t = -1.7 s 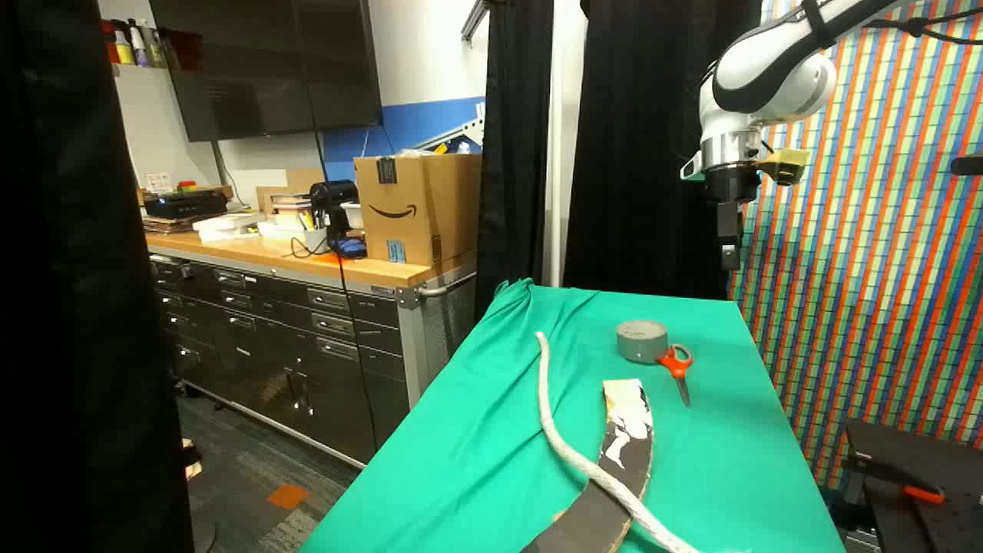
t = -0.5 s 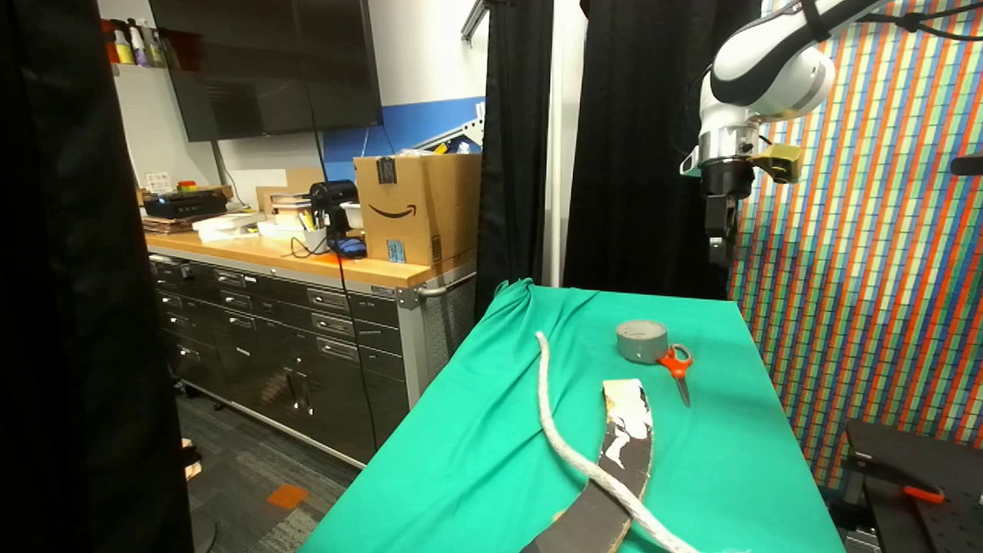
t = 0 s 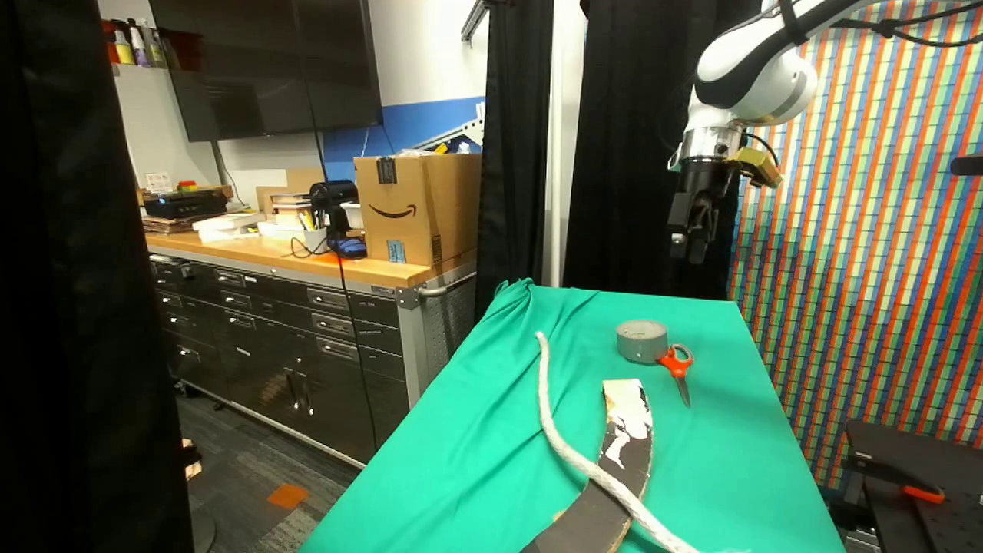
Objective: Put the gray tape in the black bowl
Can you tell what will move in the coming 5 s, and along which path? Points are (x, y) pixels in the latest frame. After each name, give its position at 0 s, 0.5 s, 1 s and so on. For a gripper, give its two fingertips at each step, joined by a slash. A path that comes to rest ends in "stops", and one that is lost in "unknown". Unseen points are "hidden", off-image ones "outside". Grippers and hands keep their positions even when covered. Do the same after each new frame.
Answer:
gray duct tape roll: (642, 341) (642, 341) (642, 341) (642, 341) (642, 341) (642, 341) (642, 340) (642, 338) (641, 333) (657, 294) (679, 273)
gripper: (697, 264)/(680, 259) (683, 276)/(662, 276) (680, 288)/(655, 292) (680, 303)/(653, 311) (678, 311)/(651, 319) (677, 321)/(650, 330) (669, 328)/(650, 335) (659, 331)/(654, 333) (657, 327)/(653, 328) (663, 286)/(660, 287) (689, 271)/(687, 271)

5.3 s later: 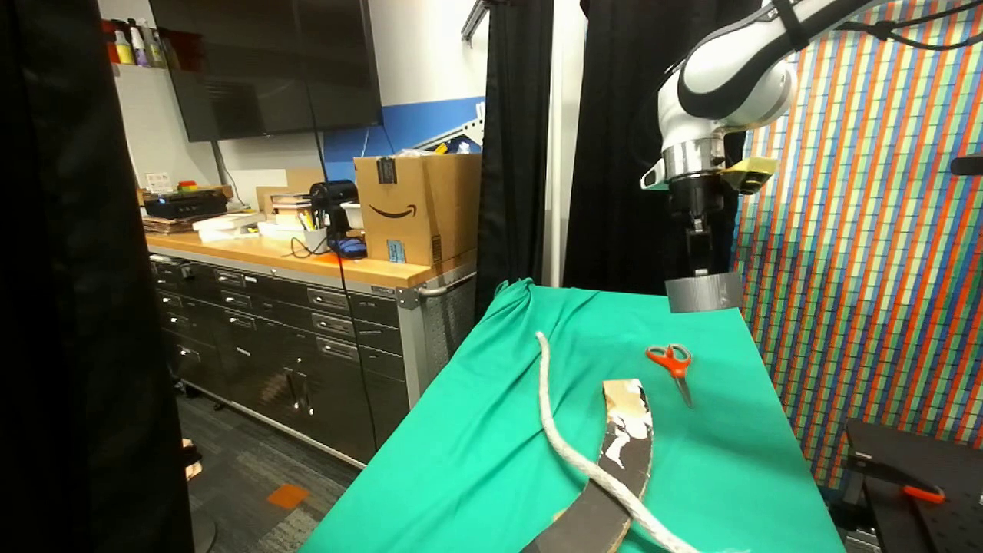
gray duct tape roll: (703, 292) (672, 351) (668, 414) (682, 458) (704, 497) (732, 533) (760, 549) (777, 551) (786, 551) (754, 551) (740, 551)
gripper: (704, 293)/(704, 293) (675, 343)/(674, 345) (672, 400)/(669, 404) (690, 434)/(688, 439) (706, 463)/(704, 470) (736, 499)/(734, 508) (760, 529)/(759, 540) outside outside outside (753, 551)/outside

